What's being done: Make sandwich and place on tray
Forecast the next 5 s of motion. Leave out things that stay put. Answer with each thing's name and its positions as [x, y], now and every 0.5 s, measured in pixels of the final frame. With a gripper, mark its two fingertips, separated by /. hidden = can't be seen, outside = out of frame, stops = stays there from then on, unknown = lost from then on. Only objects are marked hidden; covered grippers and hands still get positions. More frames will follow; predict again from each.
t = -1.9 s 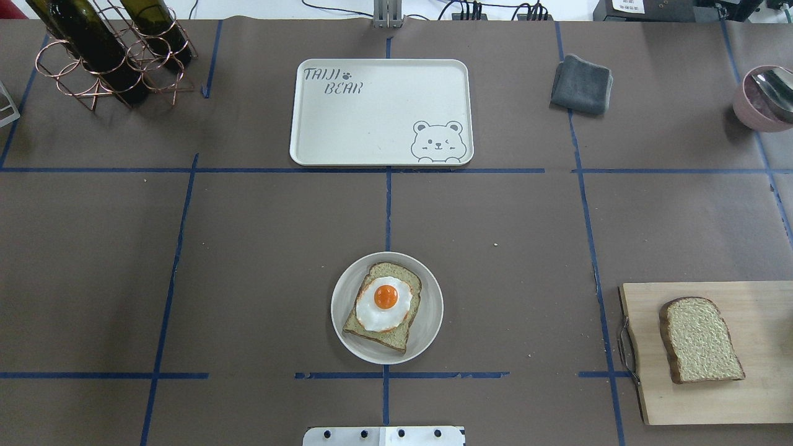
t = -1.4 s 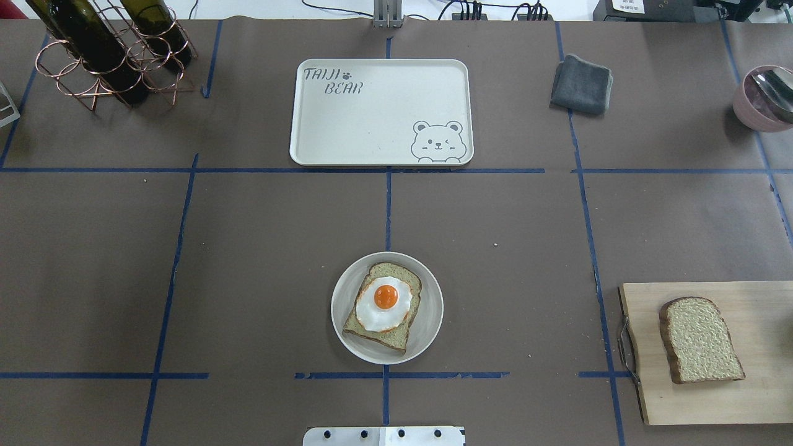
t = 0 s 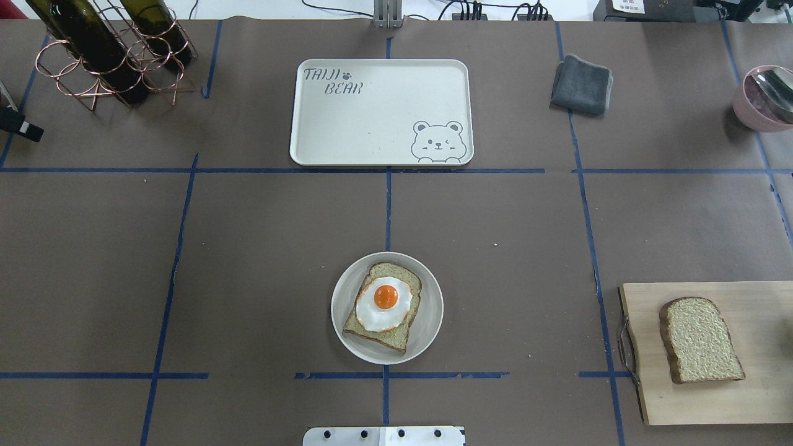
plain bread slice: [700, 341] [700, 341] [700, 341] [700, 341] [700, 341] [700, 341] [700, 341] [702, 341] [697, 337] [686, 330] [675, 324]
robot's left gripper: outside/[36, 137] [59, 140]/[104, 140] [128, 163]/[173, 156] [170, 174]/[214, 164] [202, 187]/[247, 177] [211, 190]/[256, 180] stops
robot's right gripper: outside [769, 230]/outside [745, 262]/[788, 265] [724, 302]/[766, 302] [714, 323]/[753, 323] [713, 337]/[737, 336] [717, 341]/[735, 340] [721, 341]/[734, 341] [725, 342]/[728, 342] [719, 341]/[722, 341] [698, 323]/[700, 323]

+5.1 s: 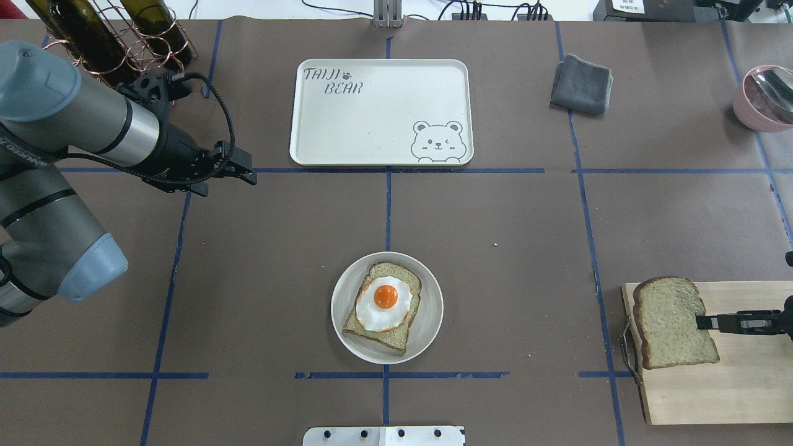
plain bread slice: [674, 323] [575, 300] [477, 277] [414, 288] [388, 297] [382, 298] [384, 293] stops
robot's left gripper: [208, 191]/[253, 181] [214, 196]/[258, 184] [231, 211]/[275, 197] [234, 214]/[278, 200] [236, 213]/[279, 199] [236, 213]/[280, 199] [251, 216]/[294, 202] [290, 253]/[327, 246] [314, 291]/[341, 288] [327, 302]/[342, 301] [332, 303]/[339, 302]
robot's right gripper: [692, 319]/[694, 319] [609, 284]/[611, 284] [509, 272]/[511, 273] [423, 300]/[425, 300] [412, 305]/[414, 305] [409, 299]/[412, 299] [400, 290]/[421, 294] [402, 255]/[447, 268] [422, 234]/[467, 250] [426, 233]/[472, 249] [428, 231]/[473, 248]

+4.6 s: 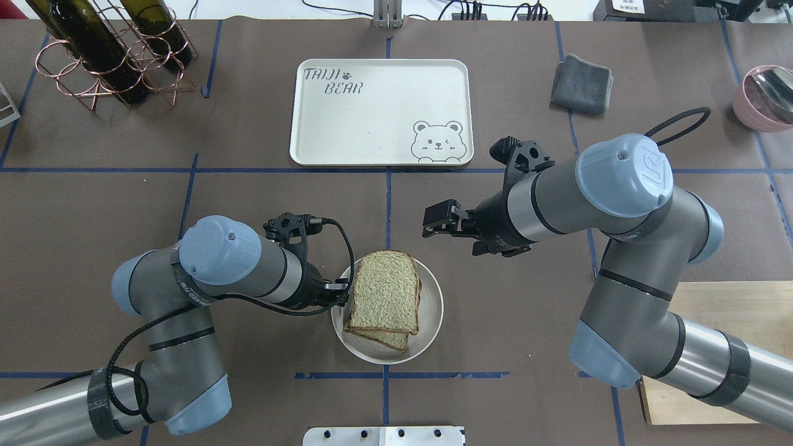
plain bread slice: [385, 294] [387, 292] [387, 292] [388, 289] [393, 275] [395, 246] [390, 174] [383, 117] [372, 89] [365, 85] [365, 85]
round white plate: [387, 307] [388, 307] [388, 307] [390, 305] [394, 292] [398, 264] [397, 192] [392, 132] [380, 102] [373, 97] [373, 97]
bread slice with egg topping: [384, 307] [385, 307] [385, 307] [387, 305] [390, 292] [393, 264] [393, 190] [388, 132] [380, 103] [374, 98] [374, 99]
fried egg: hidden hidden hidden hidden [390, 287] [393, 262] [392, 189] [387, 130] [378, 101] [373, 97] [373, 97]
robot's left gripper: [327, 303]/[342, 302] [333, 303]/[339, 302] [332, 304]/[339, 303] [336, 303]/[338, 303] [338, 288]/[340, 288] [342, 266]/[344, 265] [346, 218]/[347, 216] [346, 159]/[347, 158] [347, 134]/[348, 132] [344, 132]/[345, 131] [340, 140]/[351, 124]
robot's right gripper: [427, 232]/[472, 249] [428, 231]/[473, 248] [429, 231]/[474, 248] [448, 228]/[492, 245] [483, 225]/[529, 241] [512, 224]/[562, 233] [569, 217]/[620, 219] [607, 214]/[658, 213] stops

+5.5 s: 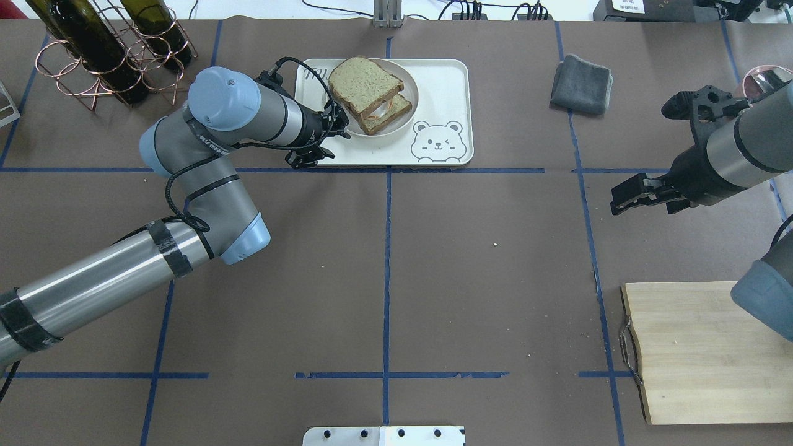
robot's left gripper: [330, 155]/[344, 137] [288, 170]/[312, 152] [182, 140]/[234, 126] [52, 115]/[111, 118] outside outside outside outside outside outside outside
robot's right gripper: [614, 210]/[665, 209] [650, 201]/[703, 198] [748, 179]/outside outside outside outside outside outside outside outside outside

